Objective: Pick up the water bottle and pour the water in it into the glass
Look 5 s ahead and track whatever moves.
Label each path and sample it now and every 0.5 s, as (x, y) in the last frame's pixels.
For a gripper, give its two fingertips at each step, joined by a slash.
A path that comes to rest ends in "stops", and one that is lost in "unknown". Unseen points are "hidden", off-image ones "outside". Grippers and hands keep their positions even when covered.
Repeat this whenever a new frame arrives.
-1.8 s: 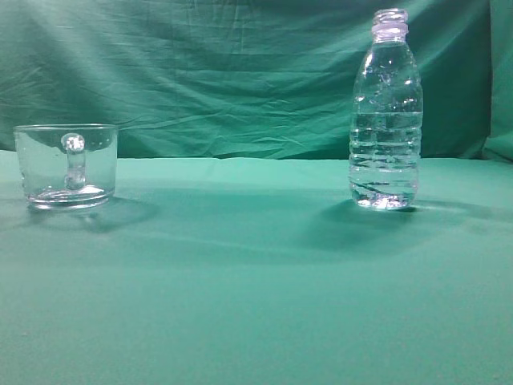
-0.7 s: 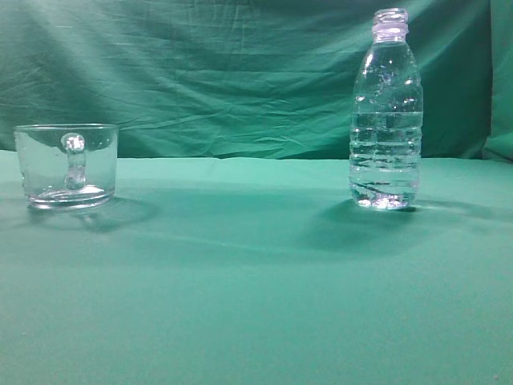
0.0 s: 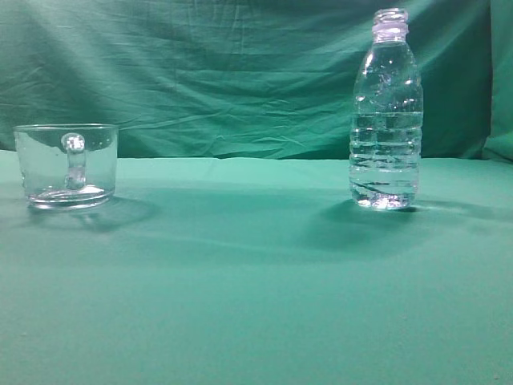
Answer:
clear plastic water bottle: (386, 114) (386, 114) (386, 114) (386, 114) (385, 115) (377, 101) (332, 42) (250, 36) (183, 70) (165, 104) (171, 106)
robot's right gripper: outside outside (409, 17)/(474, 29) (371, 116)/(434, 124) (348, 152)/(386, 155) (354, 152)/(375, 153) (312, 63)/(330, 62) (238, 45)/(252, 37) (193, 107)/(201, 92) (185, 146)/(187, 128) (202, 137)/(199, 118)

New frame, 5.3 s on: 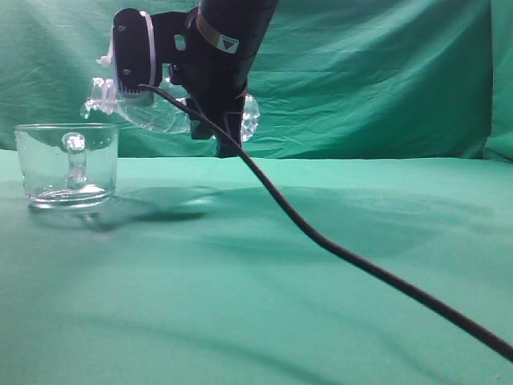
clear plastic water bottle: (175, 107) (179, 103) (184, 99) (187, 95) (199, 52) (212, 9) (318, 0) (421, 9) (417, 57) (412, 104) (410, 113)
robot's right gripper: (202, 133)/(198, 114) (203, 125)/(198, 108) (209, 121)/(203, 104) (213, 117)/(207, 100) (203, 121)/(201, 104) (193, 51)/(209, 42) outside (403, 9)/(417, 14) (390, 100)/(404, 102) (386, 154)/(399, 154) (373, 152)/(414, 156)

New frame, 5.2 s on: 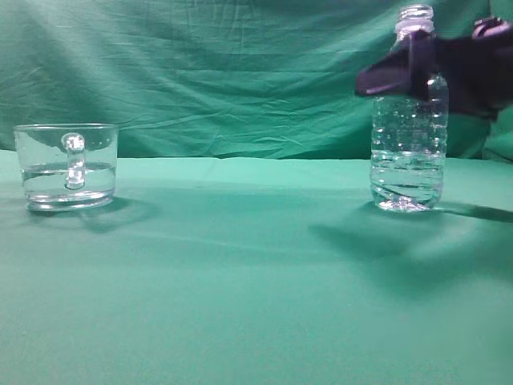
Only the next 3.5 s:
robot's right gripper: (376, 98)/(419, 111) outside outside stops

